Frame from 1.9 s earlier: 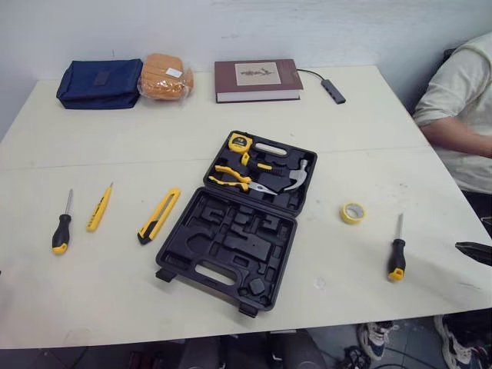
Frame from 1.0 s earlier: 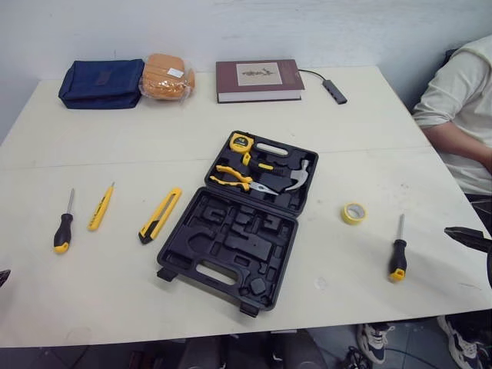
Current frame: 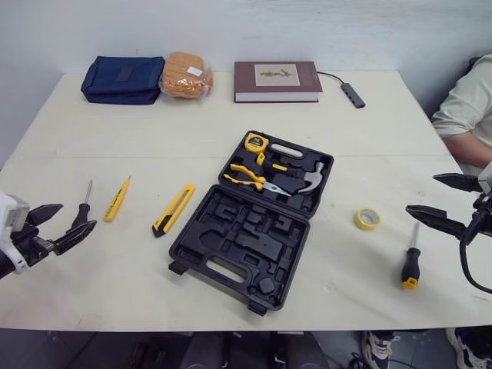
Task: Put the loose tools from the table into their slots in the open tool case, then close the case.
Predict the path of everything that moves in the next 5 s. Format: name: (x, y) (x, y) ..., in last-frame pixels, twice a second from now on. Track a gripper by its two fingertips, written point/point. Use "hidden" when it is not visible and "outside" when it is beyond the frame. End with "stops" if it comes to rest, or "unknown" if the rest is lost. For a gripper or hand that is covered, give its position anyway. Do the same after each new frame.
black tool case: (254, 221) (257, 220) (257, 220) (256, 220) (255, 224) (253, 235) (253, 245) stops
left gripper: (63, 205)/(97, 221) (121, 189)/(152, 205) (177, 181)/(190, 190) (204, 181)/(208, 185) (214, 188)/(216, 192) (206, 207)/(206, 212) (201, 223)/(199, 229) (156, 232)/(163, 241) (87, 238)/(104, 250) (25, 244)/(45, 257) (24, 239)/(49, 246)
right gripper: (433, 177)/(406, 208) (373, 190)/(350, 221) (335, 211)/(324, 227) (324, 218)/(321, 224) (314, 220)/(314, 223) (309, 221)/(308, 224) (305, 224)/(304, 227) (347, 209)/(341, 218) (410, 193)/(395, 210) (462, 193)/(438, 215) (412, 184)/(394, 218)

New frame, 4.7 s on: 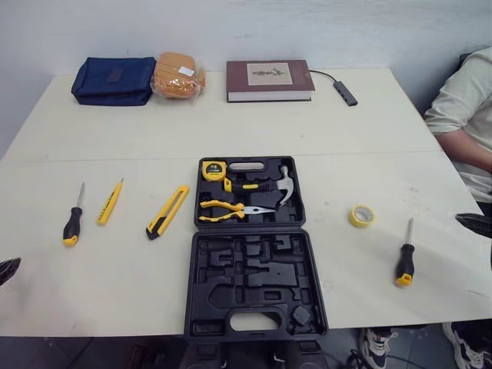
black and yellow screwdriver: (75, 217) (75, 216) (77, 214) (104, 213) (143, 212) (195, 227) (248, 241) (246, 240) stops
black and yellow screwdriver: (407, 255) (408, 256) (409, 257) (410, 258) (410, 258) (413, 259) stops
yellow voltage tester pen: (110, 203) (111, 202) (113, 199) (114, 197) (114, 198) (118, 195) (122, 193) (122, 193) (122, 193) (122, 194) (127, 197)
yellow utility knife: (168, 212) (169, 212) (170, 211) (170, 211) (170, 211) (173, 210) (176, 208) (176, 208) (176, 208) (176, 208) (179, 212)
left gripper: (0, 246)/(21, 259) (39, 235)/(68, 238) (71, 224)/(97, 222) (109, 215)/(121, 220) (154, 208)/(158, 220) (201, 223)/(196, 234) (248, 238)/(234, 248) (246, 236)/(237, 244) (245, 233)/(240, 240) (244, 232)/(243, 237) (247, 235)/(246, 239)
right gripper: (483, 192)/(455, 217) (365, 179)/(353, 219) (276, 172)/(277, 223) (273, 181)/(277, 232) (291, 194)/(295, 241) (305, 213)/(303, 254) (318, 231)/(310, 268) (316, 228)/(308, 266) (314, 226)/(306, 265) (313, 223)/(305, 264) (315, 220)/(305, 261)

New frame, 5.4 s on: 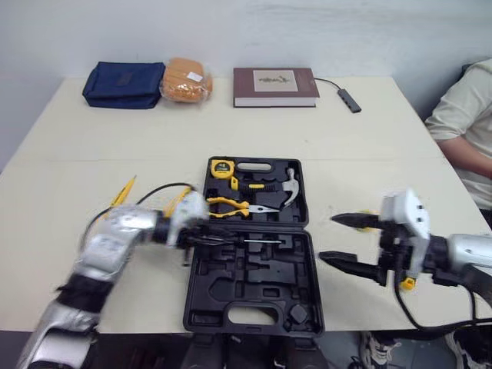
black and yellow screwdriver: (411, 259) (417, 263) (417, 264) (411, 259) (410, 258) (415, 256) (332, 216) (280, 243) (269, 251) (269, 254) (265, 253)
left gripper: (237, 234)/(234, 242) (91, 219)/(112, 237) (58, 204)/(85, 218) (201, 179)/(208, 214) (281, 186)/(272, 234) (294, 187)/(282, 236) (237, 201)/(232, 247) (204, 224)/(207, 269) (199, 227)/(204, 271) (205, 224)/(208, 267) (205, 224)/(210, 266)
right gripper: (331, 218)/(318, 255) (449, 238)/(424, 262) (490, 227)/(470, 248) (454, 251)/(407, 251) (421, 259)/(385, 260) (415, 264)/(400, 269) (324, 213)/(318, 224) (283, 240)/(280, 253) (275, 247)/(273, 260) (275, 248)/(275, 264) (274, 219)/(269, 262)

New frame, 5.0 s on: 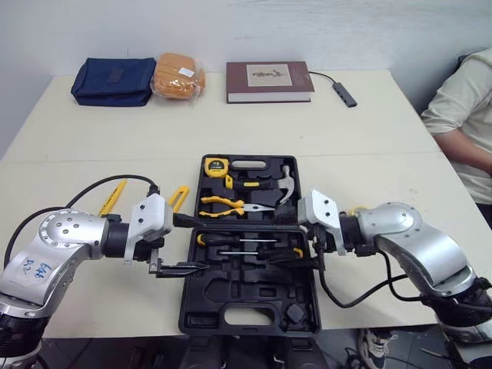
yellow voltage tester pen: (112, 199) (113, 199) (116, 198) (117, 197) (118, 196) (114, 199) (113, 198) (115, 197) (124, 199) (218, 240) (228, 260)
left gripper: (205, 224)/(210, 266) (210, 223)/(214, 265) (215, 223)/(218, 264) (160, 225)/(177, 254) (46, 239)/(78, 251) (52, 222)/(85, 232) (84, 203)/(113, 210) (99, 197)/(127, 204) (117, 202)/(125, 206) (206, 233)/(208, 248) (220, 254)/(219, 266)
right gripper: (274, 219)/(269, 262) (262, 240)/(260, 257) (259, 249)/(259, 256) (314, 230)/(307, 242) (441, 214)/(415, 238) (405, 196)/(383, 225) (298, 176)/(289, 218) (252, 172)/(249, 218) (255, 173)/(251, 220) (294, 221)/(292, 266) (296, 235)/(294, 280)

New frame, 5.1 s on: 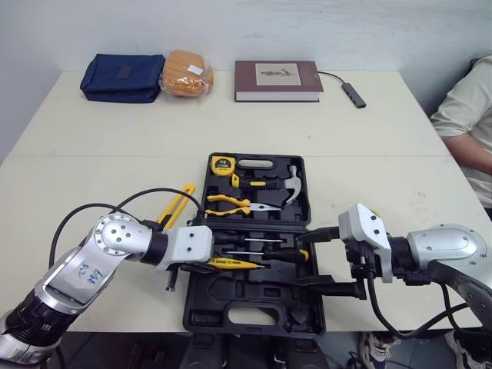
yellow utility knife: (174, 209) (176, 208) (175, 209) (174, 210) (173, 211) (173, 211) (174, 211) (172, 211) (172, 210) (174, 209) (201, 233)
left gripper: (223, 258)/(221, 270) (228, 252)/(223, 271) (244, 239)/(234, 255) (240, 247)/(233, 259) (235, 255)/(232, 263) (187, 251)/(195, 258) (75, 229)/(104, 241) (93, 213)/(122, 225) (145, 204)/(171, 218) (164, 208)/(181, 219) (195, 228)/(202, 242)
right gripper: (296, 238)/(294, 283) (296, 237)/(293, 282) (294, 236)/(292, 282) (293, 235)/(291, 281) (292, 234)/(290, 279) (332, 229)/(323, 267) (435, 218)/(409, 240) (427, 211)/(401, 234) (333, 191)/(318, 228) (281, 187)/(273, 233) (289, 211)/(285, 258)

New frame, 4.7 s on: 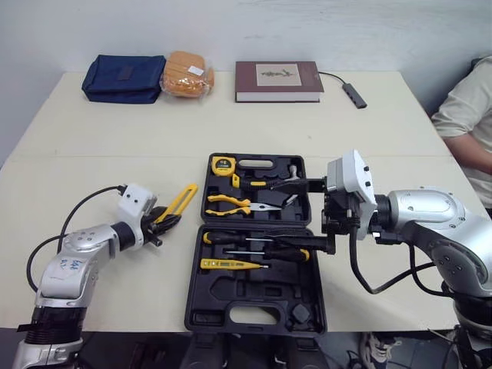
yellow utility knife: (174, 209) (219, 249) (247, 276) (249, 282) (252, 289) stops
left gripper: (169, 208)/(181, 216) (212, 241)/(215, 260) (240, 264)/(238, 286) (247, 272)/(244, 286) (253, 280)/(249, 287) (253, 285)/(250, 291) (231, 265)/(230, 282) (164, 222)/(173, 250) (115, 202)/(136, 223) (234, 197)/(235, 244) (259, 199)/(257, 249)
right gripper: (270, 188)/(265, 236) (301, 225)/(298, 273) (319, 249)/(317, 297) (318, 251)/(314, 298) (317, 254)/(312, 300) (316, 254)/(311, 299) (338, 246)/(328, 286) (409, 240)/(387, 266) (463, 238)/(434, 258) (389, 210)/(386, 245) (369, 212)/(369, 235)

